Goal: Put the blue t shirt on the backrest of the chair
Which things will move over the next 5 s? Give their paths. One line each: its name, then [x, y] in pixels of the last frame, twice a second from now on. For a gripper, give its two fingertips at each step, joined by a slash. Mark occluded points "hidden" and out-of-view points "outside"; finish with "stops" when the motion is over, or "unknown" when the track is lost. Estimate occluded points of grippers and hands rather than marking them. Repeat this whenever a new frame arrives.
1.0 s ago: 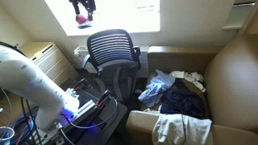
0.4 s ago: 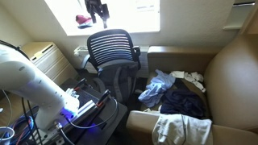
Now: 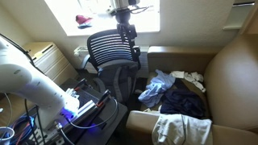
gripper: [133, 45]/[124, 42] [138, 48]/[129, 46] [127, 67]/[119, 64] [129, 66]/[121, 63] [141, 67]/[135, 63] [143, 66]/[137, 61] [147, 66]/[142, 60] [146, 71]/[142, 66] [153, 78]/[149, 73] [153, 87]/[149, 82] [155, 88]/[150, 83]

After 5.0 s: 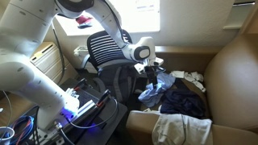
light blue shirt: [156, 88] [156, 89] [156, 89] [156, 89] [153, 85] [148, 71] [144, 61] [136, 48] [128, 35] [120, 23] [117, 26]
gripper: [155, 88]/[150, 83] [157, 92]/[154, 86] [155, 94]/[153, 89] [154, 92]/[154, 91] [149, 77]/[149, 77] [145, 47]/[145, 47] [138, 36]/[138, 36] [132, 19]/[132, 19] outside outside [102, 9]/[102, 9]

